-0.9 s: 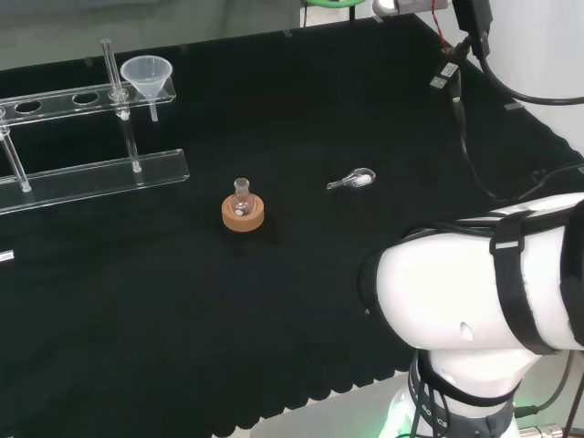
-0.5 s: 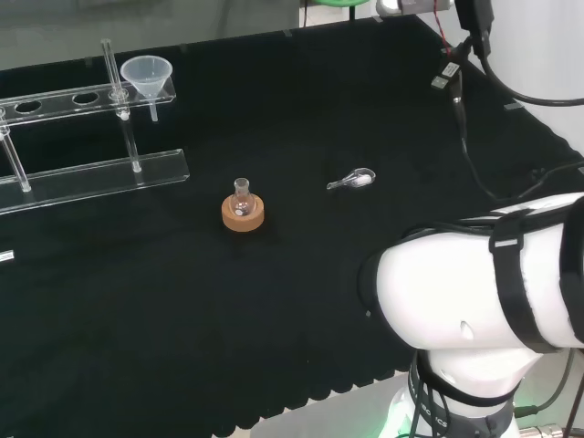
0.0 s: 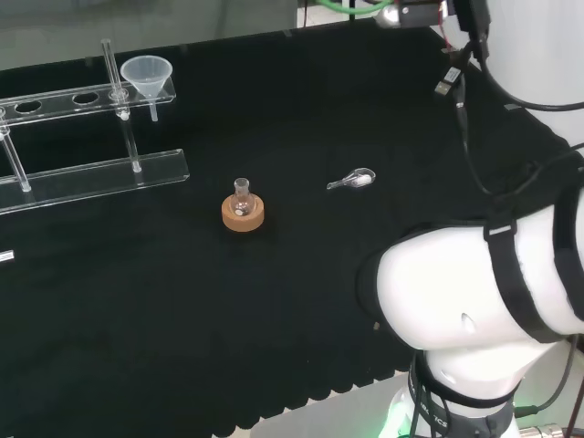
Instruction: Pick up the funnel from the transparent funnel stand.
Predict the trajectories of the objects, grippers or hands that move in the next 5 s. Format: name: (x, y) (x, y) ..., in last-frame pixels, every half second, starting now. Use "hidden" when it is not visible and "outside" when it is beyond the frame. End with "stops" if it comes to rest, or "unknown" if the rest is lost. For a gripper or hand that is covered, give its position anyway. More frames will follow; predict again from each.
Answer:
translucent plastic funnel: (148, 80) (148, 80) (148, 80) (148, 80) (146, 83) (144, 89) (145, 91) (148, 90) (151, 90) (153, 59) (182, 10)
robot's hand: outside outside outside (149, 21) (104, 51) (96, 76) (99, 77) (107, 84) (117, 92) (116, 52) outside

